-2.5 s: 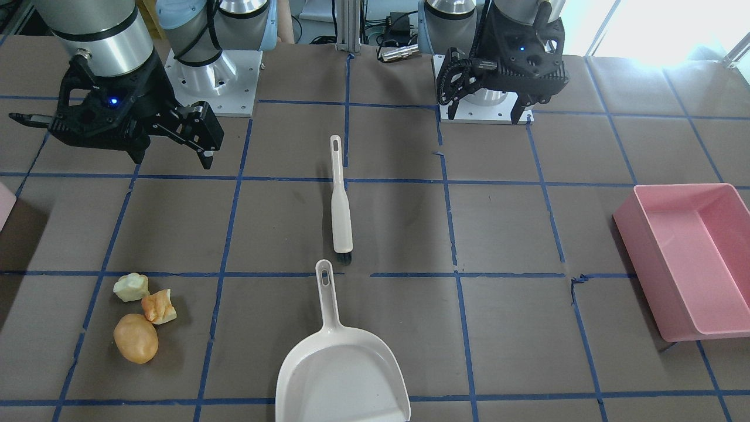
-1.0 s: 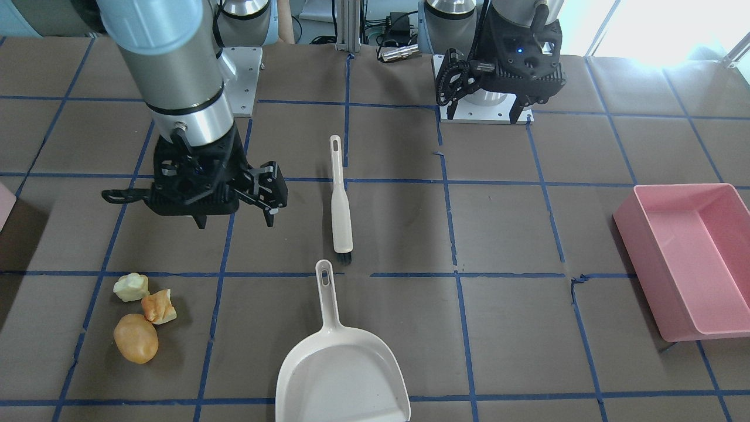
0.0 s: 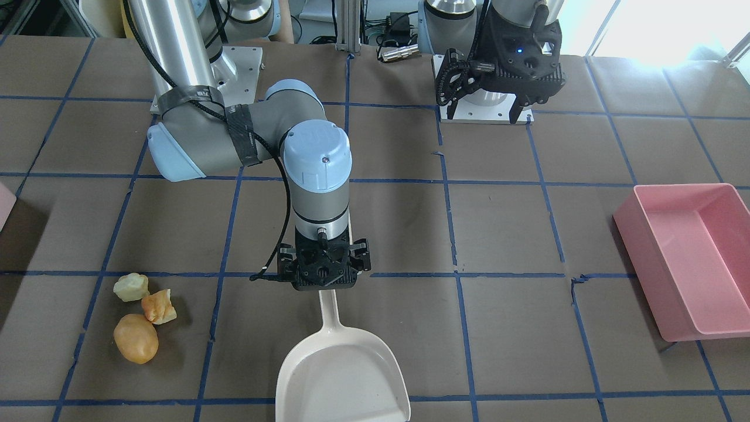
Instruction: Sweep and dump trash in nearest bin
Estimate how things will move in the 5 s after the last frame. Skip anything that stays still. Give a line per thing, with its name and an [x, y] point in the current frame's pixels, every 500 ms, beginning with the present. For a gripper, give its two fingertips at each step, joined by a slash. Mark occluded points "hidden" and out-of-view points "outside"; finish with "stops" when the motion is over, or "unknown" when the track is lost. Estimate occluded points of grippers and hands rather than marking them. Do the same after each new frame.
white dustpan: [340, 367] [340, 367] [338, 367] [337, 368] [311, 369] [275, 370] [223, 357] [153, 330] [83, 303] [47, 288] [51, 286]
robot's left gripper: [508, 119]/[452, 115] [508, 118]/[452, 115] [508, 118]/[451, 114] [508, 118]/[452, 114] [508, 118]/[452, 115] [508, 118]/[452, 115] [505, 118]/[449, 115] [460, 119]/[408, 114] [408, 126]/[360, 124] [389, 134]/[343, 135] [364, 146]/[322, 150]
robot's right gripper: [351, 279]/[302, 282] [352, 277]/[306, 280] [351, 277]/[313, 280] [343, 280]/[318, 282] [335, 284]/[319, 286] [289, 285]/[271, 289] [166, 269]/[146, 276] [23, 244]/[2, 256] outside outside outside

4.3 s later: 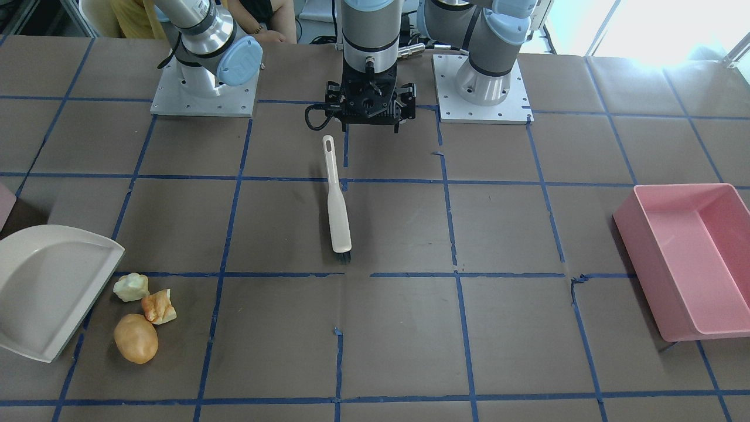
white dustpan: [45, 288] [49, 287] [54, 285] [58, 284] [60, 289] [62, 295] [64, 298] [66, 299] [67, 300] [70, 300] [74, 301]
white hand brush: [337, 202] [337, 202] [337, 202] [337, 202] [337, 202] [337, 202] [332, 206] [321, 216] [310, 225] [251, 250] [205, 264]
robot's left gripper: [394, 130]/[347, 129] [374, 142]/[330, 145] [357, 150]/[316, 152] [349, 160]/[311, 161] [349, 159]/[311, 160] [346, 157]/[314, 159] [336, 158]/[325, 159] [334, 157]/[323, 158] [321, 165]/[309, 166] [260, 201]/[247, 202] [212, 209]/[199, 210]

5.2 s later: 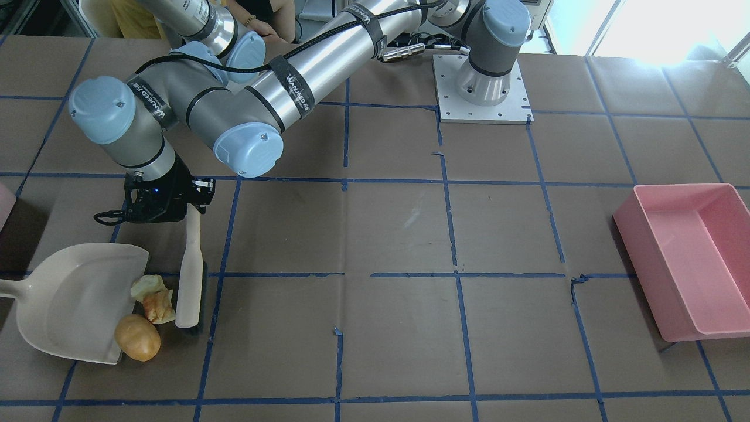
white hand brush: [191, 266] [195, 264] [198, 262] [192, 260] [186, 259] [180, 257] [173, 261] [160, 266] [146, 270] [131, 275] [127, 275]
brown potato: [138, 338] [138, 338] [138, 338] [138, 338] [138, 338] [138, 338] [136, 339] [134, 345] [131, 353] [128, 361] [127, 363]
pale yellow-green food scrap: [148, 287] [150, 287] [151, 287] [151, 287] [151, 287] [151, 287] [149, 289] [137, 289] [121, 288] [105, 287] [100, 288]
orange-crusted bread piece: [158, 307] [159, 307] [159, 307] [159, 307] [159, 307] [159, 307] [156, 309] [142, 310] [122, 310] [102, 310] [94, 311]
robot's left gripper: [204, 211]/[191, 212] [201, 213]/[188, 217] [188, 211]/[175, 216] [178, 210]/[165, 215] [171, 212]/[158, 217] [167, 209]/[155, 214] [167, 209]/[154, 213] [167, 212]/[154, 214] [165, 214]/[152, 214] [166, 217]/[153, 215] [170, 220]/[159, 216]

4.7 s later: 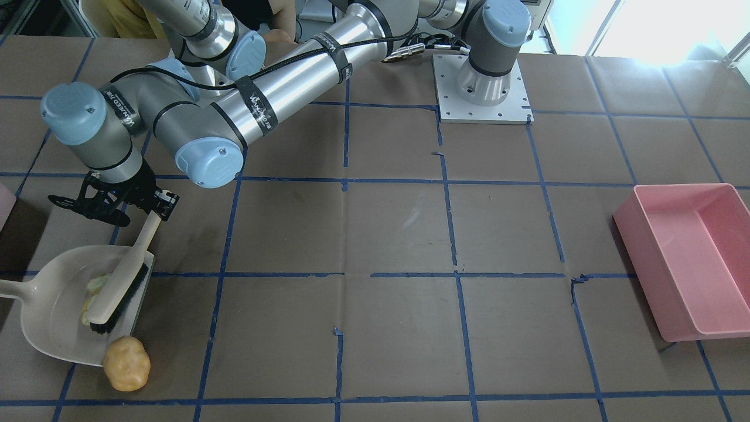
white hand brush: [125, 277] [128, 274] [131, 271] [164, 324] [168, 342] [155, 338] [143, 332] [134, 319] [125, 306] [118, 296] [132, 297]
brown potato: [127, 363] [127, 363] [127, 363] [124, 363] [122, 356] [120, 345] [118, 334] [116, 323] [115, 312] [113, 303] [107, 301]
pale yellow-green food scrap: [100, 287] [100, 288] [100, 288] [103, 290] [104, 292] [103, 295] [101, 296] [96, 290] [91, 285] [87, 282] [83, 282]
orange-crusted bread piece: [95, 311] [93, 311] [92, 311] [92, 313] [92, 316] [90, 318] [88, 320] [85, 318] [81, 316] stops
robot's left gripper: [167, 219]/[156, 216] [170, 218]/[160, 214] [177, 205]/[166, 202] [214, 260]/[201, 258] [221, 307]/[209, 302] [221, 310]/[210, 304] [196, 280]/[186, 273] [169, 242]/[157, 238] [155, 226]/[141, 223] [156, 230]/[141, 226] [167, 234]/[152, 231]

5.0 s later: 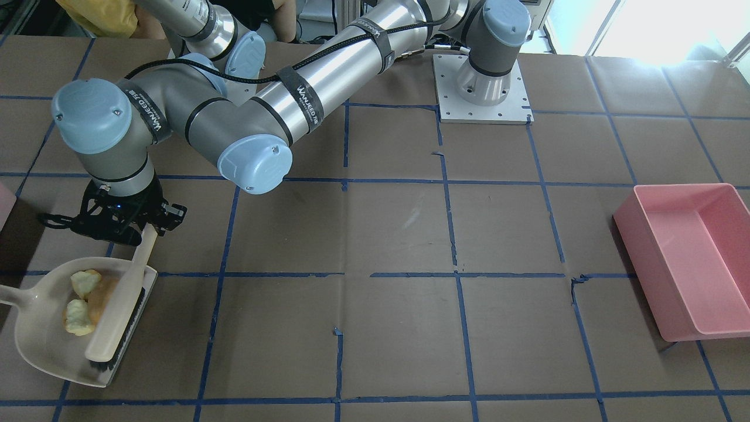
white dustpan: [77, 318] [54, 309] [30, 300] hidden hidden hidden hidden hidden hidden hidden hidden
white hand brush: [125, 299] [212, 269] [298, 238] [339, 221] [337, 214] [336, 208] [336, 205] stops
brown potato: [109, 301] [78, 294] [48, 287] hidden hidden hidden hidden hidden hidden hidden hidden
pale yellow-green food scrap: [86, 282] [59, 273] [32, 263] hidden hidden hidden hidden hidden hidden hidden hidden
orange-crusted bread piece: [79, 316] [48, 309] [18, 301] hidden hidden hidden hidden hidden hidden hidden hidden
robot's left gripper: [164, 233]/[150, 230] [237, 228]/[223, 226] [320, 184]/[308, 183] [359, 161]/[347, 161] [347, 147]/[336, 148] [342, 156]/[331, 156] [343, 162]/[332, 163] [348, 159]/[337, 159] stops

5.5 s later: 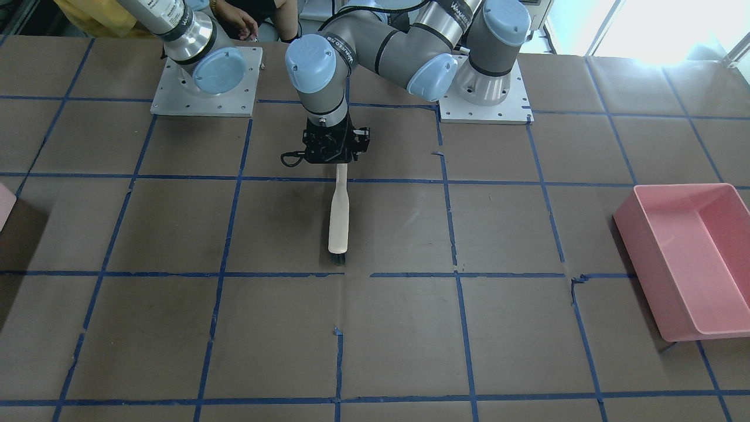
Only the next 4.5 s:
white dustpan: hidden hidden hidden hidden [42, 357] [157, 364] [265, 369] [338, 371] [344, 376] [348, 380]
robot's left gripper: [356, 158]/[333, 158] [358, 157]/[327, 158] [366, 163]/[324, 162] [429, 157]/[377, 156] [478, 129]/[419, 125] [489, 132]/[430, 128] [494, 135]/[436, 130] stops
robot's right gripper: outside outside outside outside outside [131, 268]/[108, 273] [269, 272]/[250, 274] [335, 281]/[318, 283] [341, 292]/[325, 294] [343, 291]/[327, 293]

